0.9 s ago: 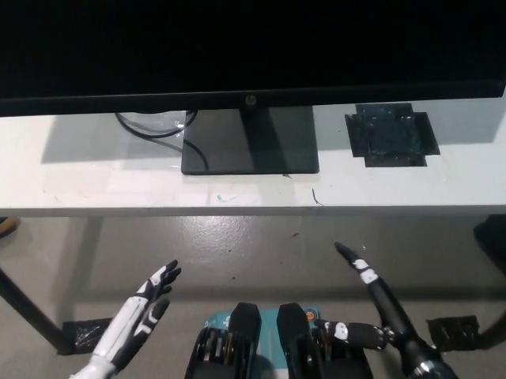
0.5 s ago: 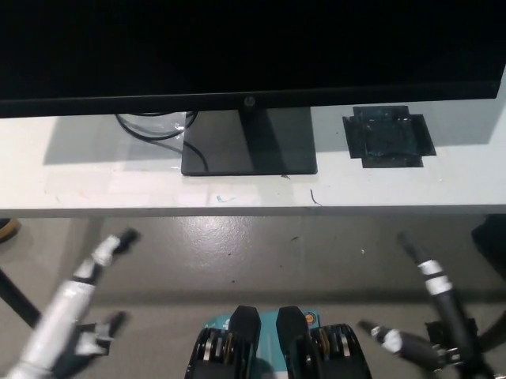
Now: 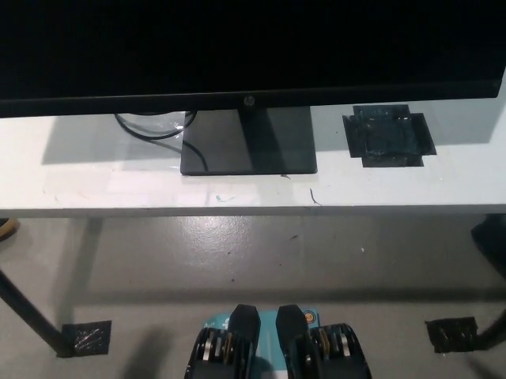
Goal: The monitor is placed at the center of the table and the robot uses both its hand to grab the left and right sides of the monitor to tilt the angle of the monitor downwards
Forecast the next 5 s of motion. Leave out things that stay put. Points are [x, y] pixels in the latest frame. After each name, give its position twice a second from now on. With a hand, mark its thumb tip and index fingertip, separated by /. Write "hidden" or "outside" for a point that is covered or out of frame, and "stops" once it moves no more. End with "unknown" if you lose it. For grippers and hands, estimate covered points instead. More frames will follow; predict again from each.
left robot hand: outside outside outside outside outside outside outside outside outside [13, 67]/[2, 38] [20, 78]/[4, 46]
right robot hand: outside outside outside [485, 68]/[504, 39] [489, 64]/[504, 36] [493, 63]/[504, 34] [496, 61]/[504, 33] [488, 57]/[504, 30] [467, 52]/[496, 25] [466, 57]/[487, 30] [453, 70]/[476, 40]

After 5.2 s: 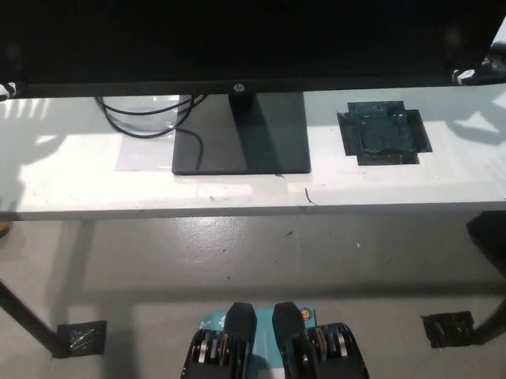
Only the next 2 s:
left robot hand: [24, 86]/[6, 52] [27, 85]/[6, 52] [25, 84]/[5, 52] [46, 171]/[19, 137] [34, 265]/[18, 221]
right robot hand: [446, 77]/[471, 46] [448, 70]/[475, 33] [449, 65]/[478, 25] [454, 132]/[474, 77] [455, 237]/[472, 172]

